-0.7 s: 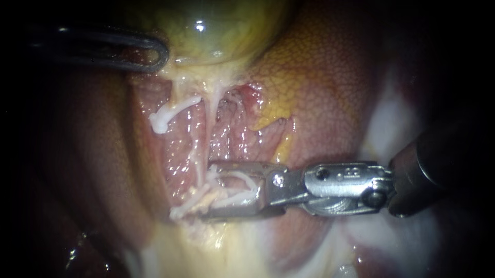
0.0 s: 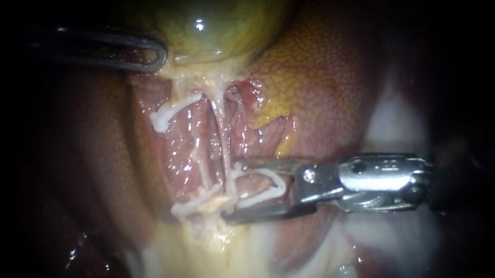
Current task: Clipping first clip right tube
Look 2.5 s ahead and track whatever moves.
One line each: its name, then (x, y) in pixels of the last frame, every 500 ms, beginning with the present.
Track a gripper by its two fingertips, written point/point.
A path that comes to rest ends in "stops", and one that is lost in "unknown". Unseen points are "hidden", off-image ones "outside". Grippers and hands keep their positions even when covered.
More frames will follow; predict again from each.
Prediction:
white surgical clip: (257, 186) (266, 179) (265, 173) (236, 179) (233, 198) (233, 208)
right gripper: (234, 164)/(224, 219) (239, 159)/(233, 210) (236, 155)/(235, 204) (208, 164)/(210, 213) (202, 183)/(207, 236) (199, 193)/(206, 245)

